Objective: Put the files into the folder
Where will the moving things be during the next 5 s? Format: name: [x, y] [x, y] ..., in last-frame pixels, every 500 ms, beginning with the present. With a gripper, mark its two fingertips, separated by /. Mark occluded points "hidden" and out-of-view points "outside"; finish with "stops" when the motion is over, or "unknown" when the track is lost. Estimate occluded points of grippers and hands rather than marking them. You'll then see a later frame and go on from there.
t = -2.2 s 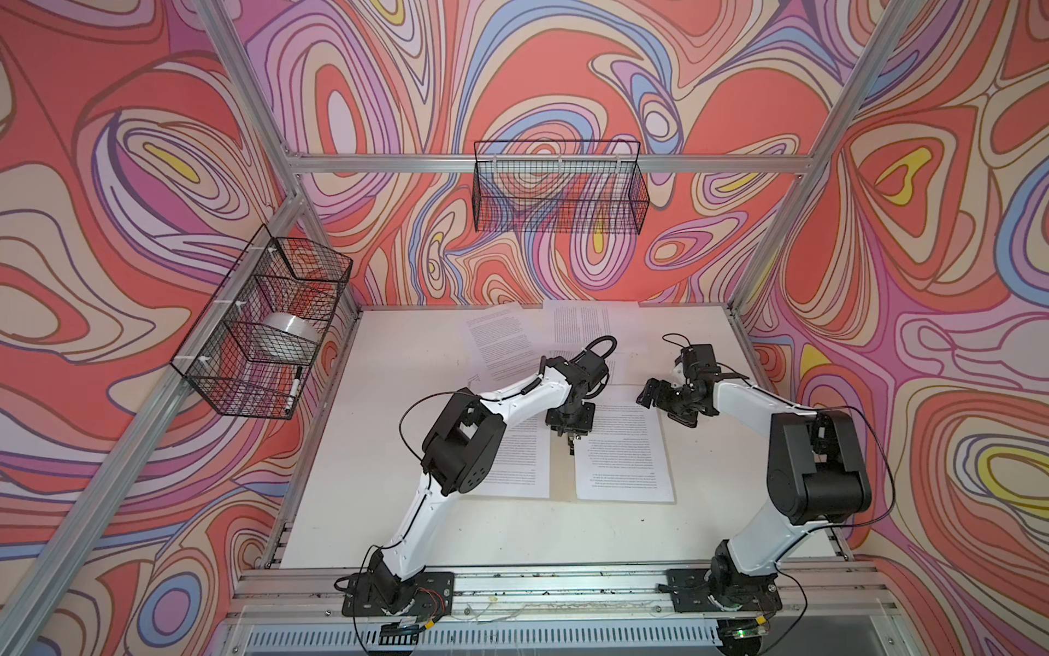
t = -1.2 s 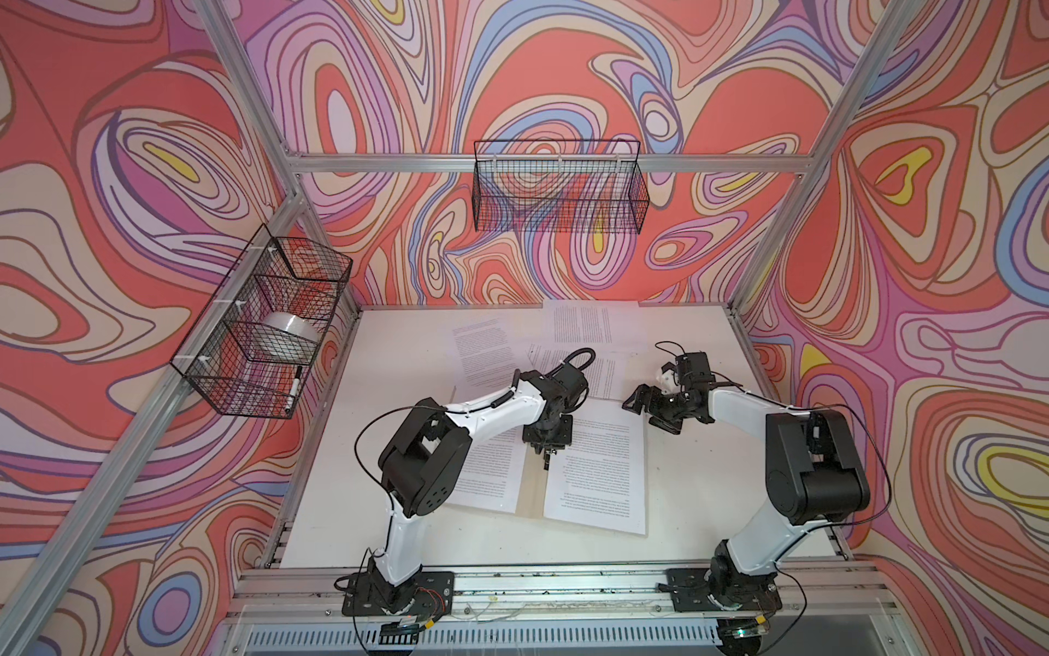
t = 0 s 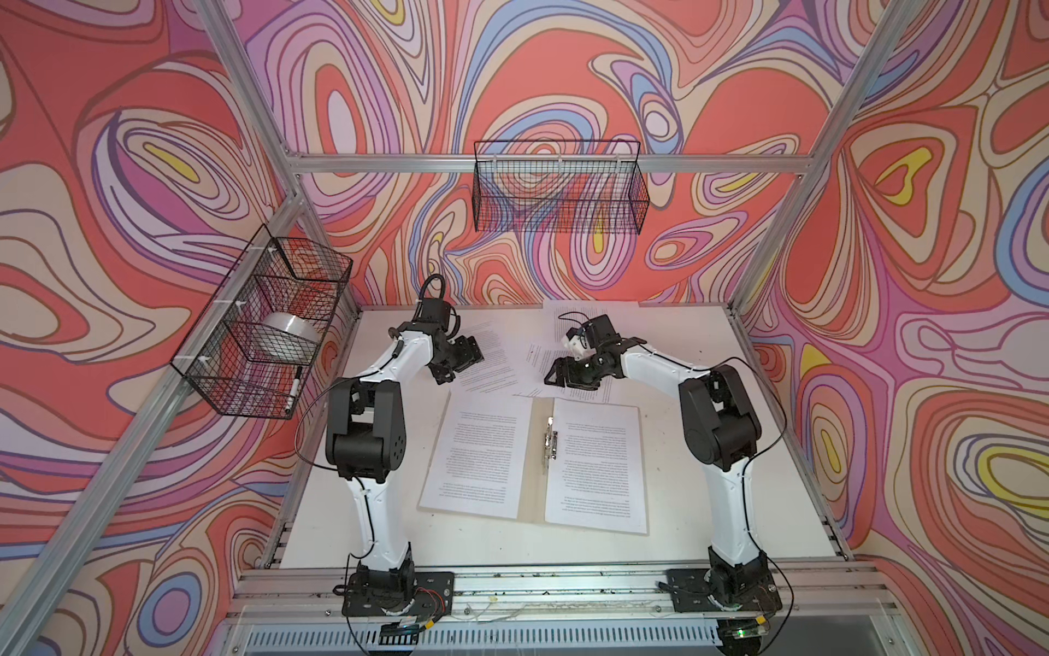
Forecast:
printed paper sheet: [482, 358] [482, 358] [493, 359] [501, 358] [507, 356] [511, 351] [516, 345] [524, 335] [531, 325] [568, 374] [611, 438]
robot's left gripper: [456, 374]/[483, 358] [442, 364]/[466, 349] [458, 364]/[478, 348] [479, 364]/[499, 350] [487, 361]/[508, 349] [488, 361]/[509, 349] [488, 361]/[508, 350] [488, 361]/[508, 349] [474, 344]/[502, 326] [484, 376]/[518, 365] [482, 423]/[517, 419]
robot's right gripper: [546, 381]/[567, 384] [528, 371]/[550, 377] [521, 366]/[542, 374] [518, 363]/[537, 371] [517, 359]/[533, 369] [513, 348]/[528, 357] [517, 339]/[529, 349] [522, 343]/[523, 344] [530, 318]/[530, 318] [618, 325]/[618, 325] [640, 435]/[640, 435]

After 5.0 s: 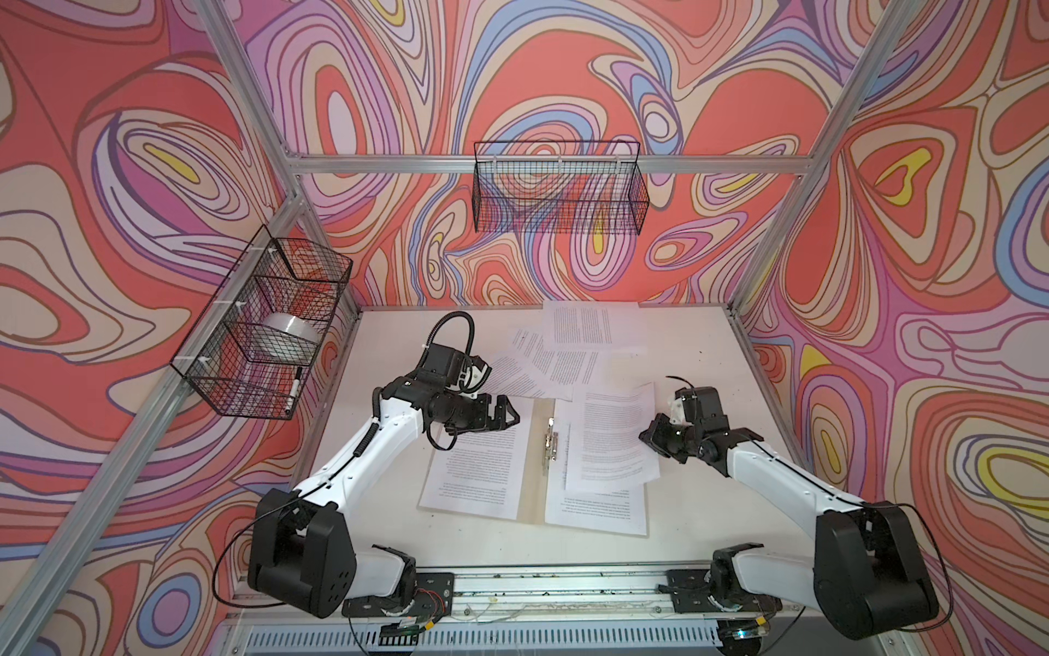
printed paper sheet: [611, 438] [605, 448] [598, 457] [597, 462] stops
robot's left gripper: [482, 423]/[517, 419] [486, 424]/[520, 419] [489, 426]/[522, 421] [490, 426]/[523, 421] [491, 427]/[524, 421] [491, 427]/[524, 421] [491, 427]/[524, 421] [477, 411]/[511, 397] [453, 377]/[483, 359] [451, 383]/[482, 366] [477, 368]/[507, 352]
robot's right gripper: [640, 435]/[640, 435] [630, 450]/[630, 450] [628, 463]/[628, 463] [629, 470]/[629, 470] [624, 471]/[624, 471] [621, 470]/[625, 471] [619, 465]/[643, 475] [604, 414]/[635, 422] [567, 386]/[594, 392] [555, 380]/[584, 386] [548, 373]/[575, 379]

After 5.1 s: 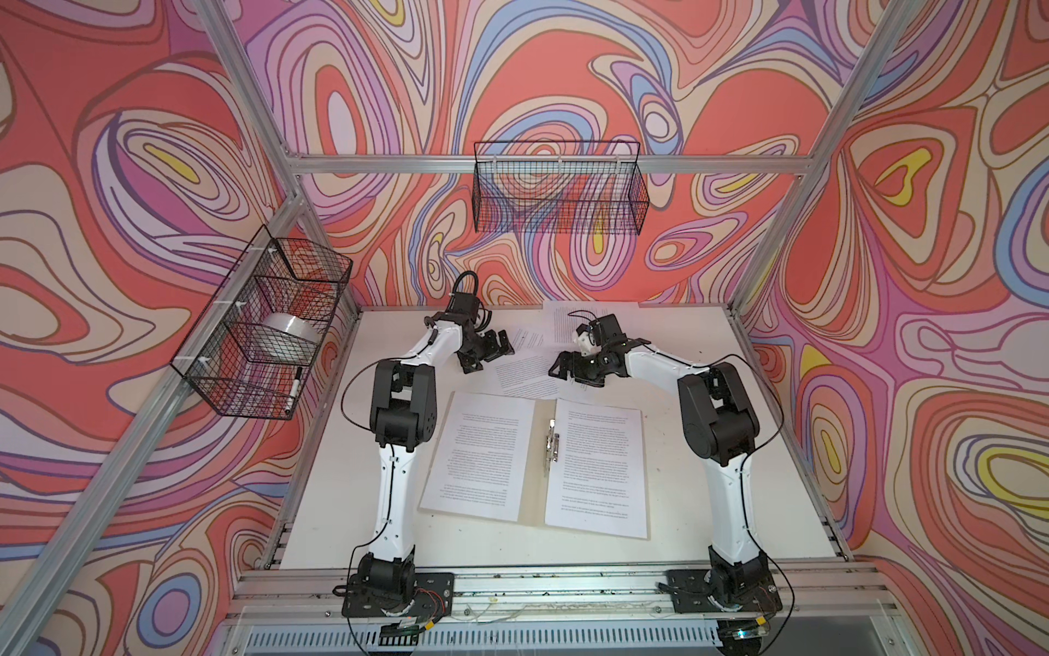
printed paper sheet: [524, 366] [529, 366] [530, 366] [532, 366] [534, 367] [538, 368] [539, 368] [540, 362] [563, 339] [595, 367] [605, 449]
robot's left gripper: [484, 366]/[513, 351] [481, 367]/[512, 352] [499, 375]/[528, 359] [502, 375]/[529, 360] [503, 374]/[530, 358] [502, 373]/[530, 357] [502, 372]/[529, 356] [503, 372]/[528, 354] [484, 346]/[514, 328] [486, 390]/[519, 378] [489, 402]/[521, 392]
robot's right gripper: [550, 372]/[576, 378] [552, 364]/[576, 371] [550, 364]/[572, 370] [544, 362]/[563, 369] [536, 360]/[551, 370] [542, 375]/[554, 385] [554, 376]/[563, 385] [558, 371]/[558, 372] [562, 323]/[562, 323] [639, 342]/[639, 342] [644, 437]/[644, 437]

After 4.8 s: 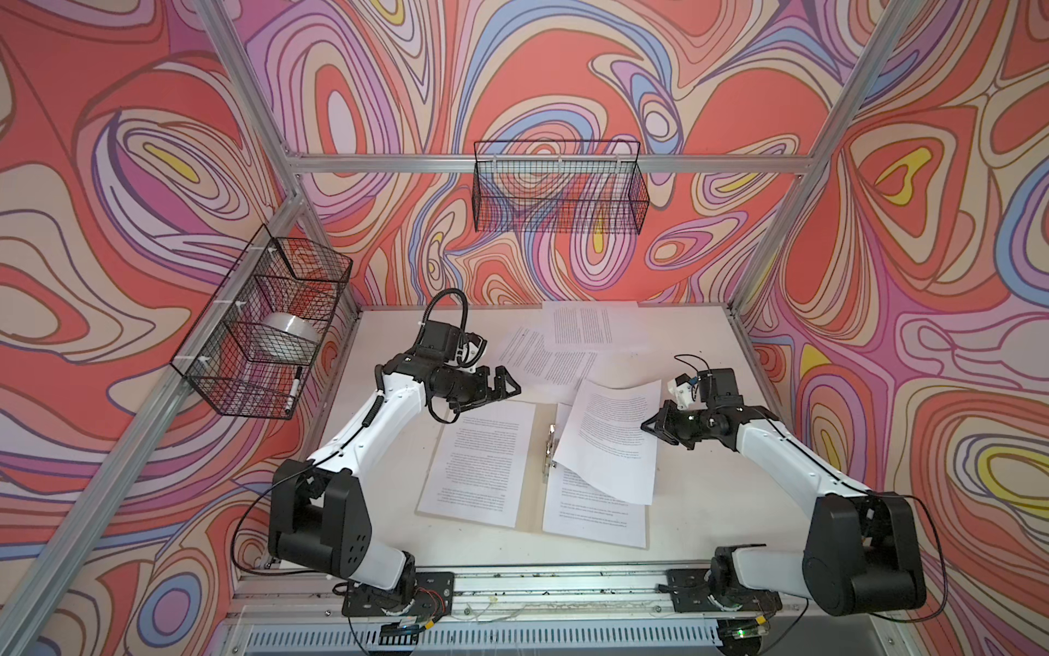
printed paper sheet: [610, 438] [598, 466] [592, 471] [595, 476] [596, 476] [596, 475] [594, 473] [591, 472] [591, 469] [594, 464] [597, 459]
robot's left gripper: [486, 401]/[519, 390] [495, 406]/[527, 396] [499, 411]/[531, 402] [500, 413]/[532, 404] [501, 415]/[532, 405] [501, 416]/[533, 406] [510, 423]/[542, 414] [531, 454]/[565, 447] [537, 459]/[570, 450] stops
robot's right gripper: [643, 426]/[643, 426] [630, 443]/[631, 443] [625, 451]/[625, 451] [627, 450]/[627, 450] [624, 452]/[624, 452] [620, 454]/[624, 455] [617, 439]/[652, 450] [613, 440]/[643, 455] [602, 418]/[628, 435] [620, 412]/[648, 424] [631, 467]/[659, 483]

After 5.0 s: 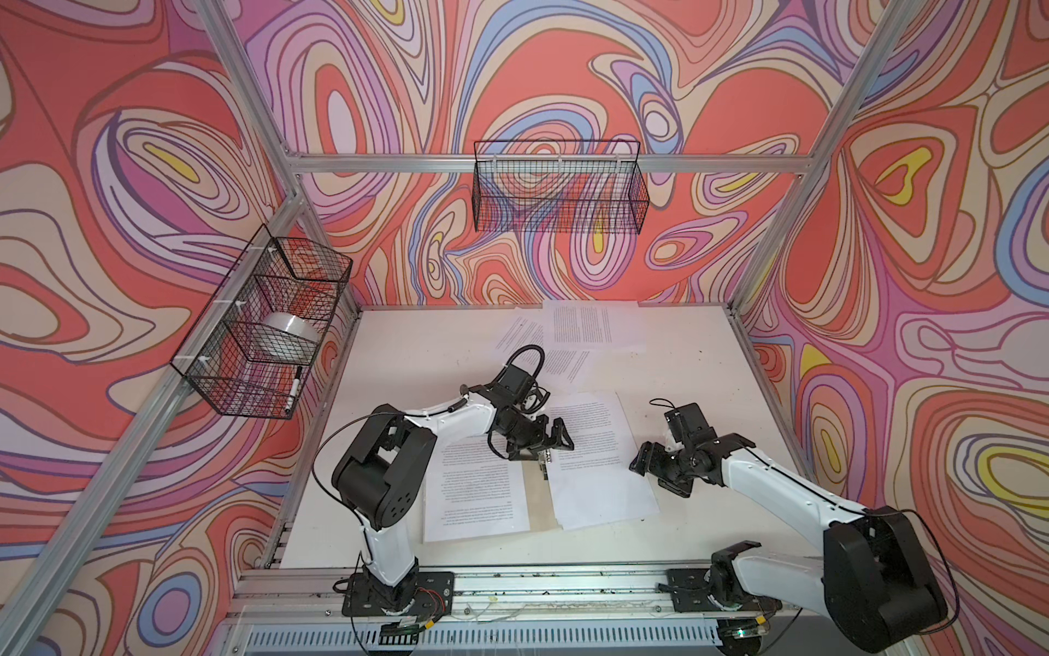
robot's left gripper: [539, 458]/[572, 449] [541, 457]/[574, 447] [542, 456]/[574, 447] [534, 457]/[568, 448] [504, 378]/[535, 361] [507, 337]/[534, 321] [507, 351]/[533, 336] [509, 359]/[535, 343] [511, 362]/[537, 346] [508, 364]/[533, 347] [499, 366]/[522, 346]
robot's right gripper: [631, 467]/[659, 483] [627, 470]/[652, 486] [623, 466]/[647, 482] [626, 450]/[658, 469] [598, 397]/[628, 409] [576, 368]/[602, 380] [572, 360]/[596, 373] [564, 351]/[585, 366] [549, 349]/[565, 366] [549, 350]/[560, 369] [539, 350]/[552, 365]

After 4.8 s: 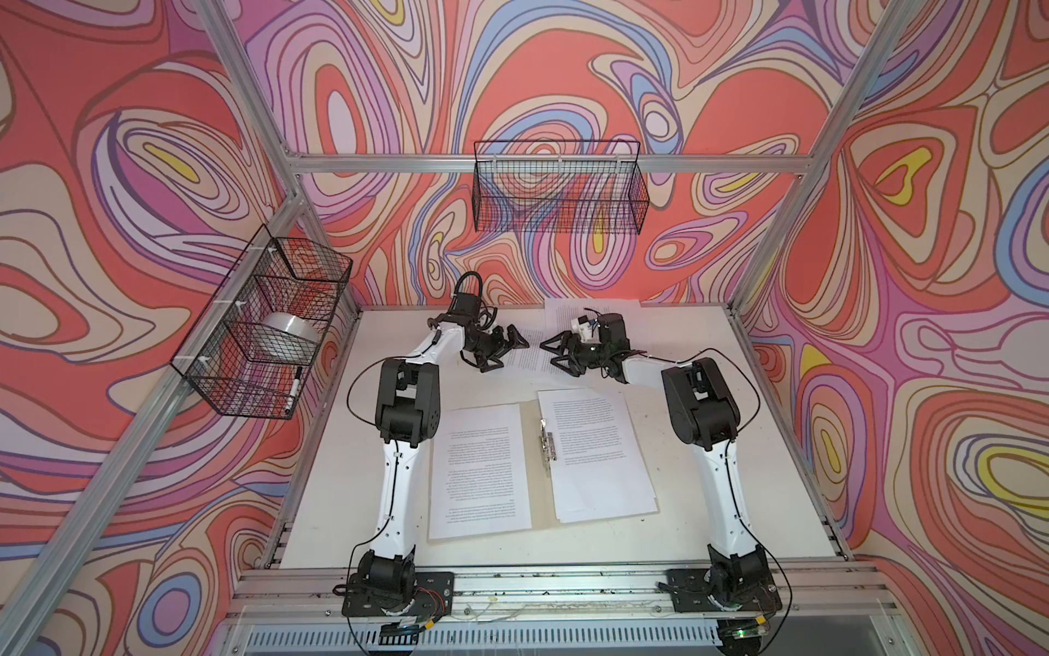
printed paper sheet: [534, 348] [534, 348] [534, 349] [534, 347] [536, 346] [537, 345] [531, 343] [541, 352] [604, 392] [603, 424] [608, 430]
robot's left gripper: [503, 366]/[527, 347] [499, 367]/[522, 347] [500, 367]/[522, 347] [502, 368]/[525, 348] [503, 368]/[526, 348] [503, 368]/[526, 349] [498, 372]/[521, 351] [462, 341]/[491, 320] [483, 398]/[517, 387] [487, 408]/[521, 397] [510, 414]/[545, 410]
robot's right gripper: [540, 344]/[550, 360] [554, 353]/[575, 366] [563, 365]/[587, 376] [551, 360]/[575, 374] [550, 344]/[569, 359] [561, 337]/[575, 348] [563, 357]/[563, 357] [556, 319]/[556, 319] [650, 388]/[650, 389] [631, 436]/[642, 449] [638, 413]/[672, 436]

